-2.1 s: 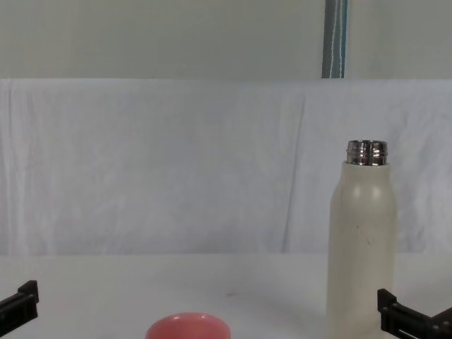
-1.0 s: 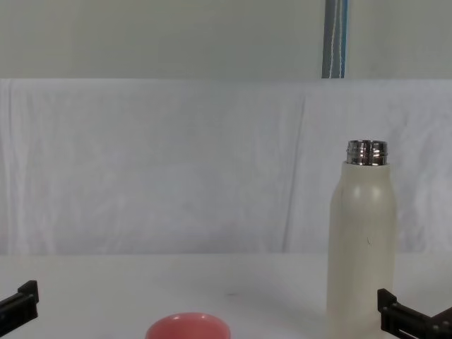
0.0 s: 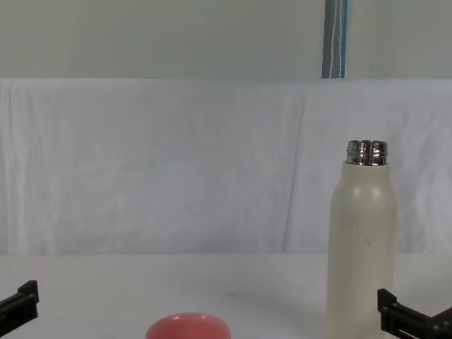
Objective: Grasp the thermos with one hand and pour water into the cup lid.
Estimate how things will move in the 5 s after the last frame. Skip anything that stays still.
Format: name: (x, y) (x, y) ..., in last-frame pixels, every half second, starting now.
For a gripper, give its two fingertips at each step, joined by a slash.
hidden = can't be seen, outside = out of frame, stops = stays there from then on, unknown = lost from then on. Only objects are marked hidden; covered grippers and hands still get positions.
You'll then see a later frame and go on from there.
robot's right gripper: (379, 290)/outside (379, 290)/outside (379, 290)/outside (380, 289)/outside (375, 278)/(445, 268) (362, 254)/(427, 248) (351, 252)/(412, 245) (342, 266)/(400, 259) (344, 286)/(403, 279) (342, 284)/(400, 277) (339, 274)/(396, 269)

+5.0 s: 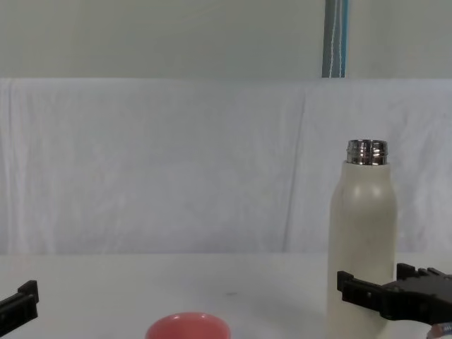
cream thermos bottle: (362, 250) (362, 250) (361, 249) (361, 249) (360, 249) (360, 249) (360, 249) (360, 249) (360, 242) (369, 222) (381, 218)
robot's right gripper: (339, 274)/(396, 269) (331, 269)/(386, 265) (331, 268)/(386, 265) (328, 266)/(383, 264) (322, 264)/(376, 262) (324, 263)/(375, 262) (324, 263)/(376, 262) (324, 263)/(375, 262) (323, 259)/(374, 257) (331, 236)/(382, 233) (345, 237)/(398, 227)

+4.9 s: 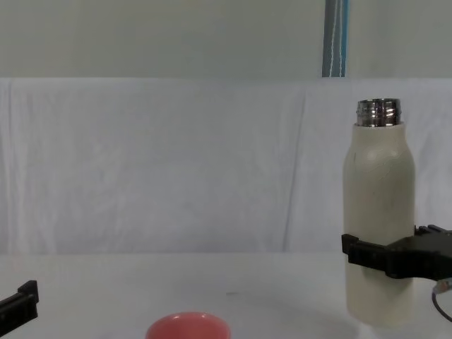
cream thermos bottle: (379, 219) (388, 215) (383, 221) (374, 233) (364, 248) (352, 259) (343, 263) (333, 264) (322, 265) (311, 265) (300, 264)
robot's right gripper: (343, 236)/(395, 228) (354, 241)/(407, 222) (353, 252)/(406, 218) (352, 265)/(402, 217) (342, 283)/(390, 229) (337, 294)/(379, 232) (334, 295)/(369, 229) (331, 298)/(360, 231) (323, 296)/(347, 228) (320, 291)/(339, 224) (309, 288)/(327, 221)

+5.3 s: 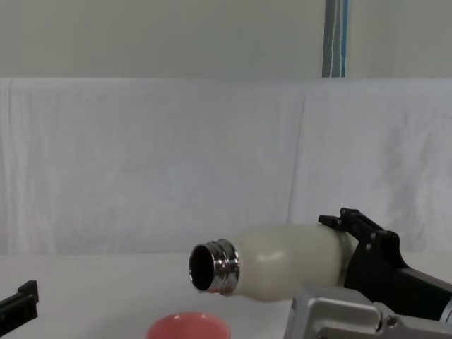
cream thermos bottle: (292, 263) (287, 258) (285, 260) (287, 259) (288, 256) (290, 254) (291, 249) (292, 246) (293, 249) stops
robot's right gripper: (303, 287)/(321, 219) (300, 281)/(316, 214) (297, 281)/(311, 214) (297, 281)/(310, 214) (299, 277)/(311, 211) (300, 275)/(312, 209) (303, 271)/(315, 205) (303, 265)/(315, 200) (303, 270)/(316, 204) (303, 274)/(315, 209) (303, 274)/(316, 208)

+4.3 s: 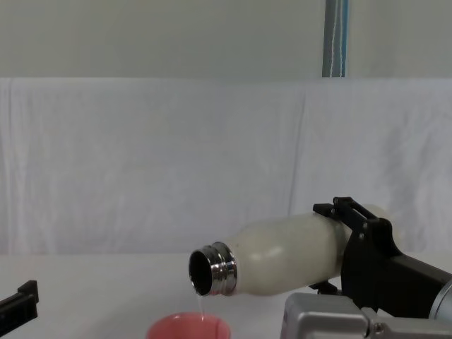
cream thermos bottle: (293, 252) (293, 252) (294, 251) (294, 251) (293, 251) (292, 253) (294, 251) (309, 237) (324, 222) (350, 220) (376, 219)
robot's right gripper: (303, 272)/(315, 207) (303, 275)/(316, 209) (304, 273)/(316, 208) (304, 272)/(316, 206) (303, 271)/(315, 205) (302, 273)/(314, 207) (301, 275)/(315, 209) (301, 270)/(324, 204) (311, 253)/(348, 195) (335, 235)/(386, 196) (358, 230)/(412, 206)

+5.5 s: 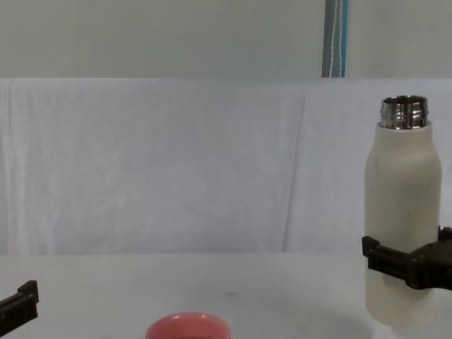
cream thermos bottle: (403, 218) (394, 233) (381, 240) (367, 245) (356, 249) stops
robot's right gripper: (365, 236)/(420, 224) (357, 247)/(410, 242) (337, 251)/(388, 247) (325, 261)/(376, 256) (318, 266)/(368, 262) (319, 266)/(369, 262) (319, 266)/(371, 261) (322, 266)/(374, 261) (329, 268)/(381, 264) (327, 271)/(380, 267) (338, 273)/(392, 267)

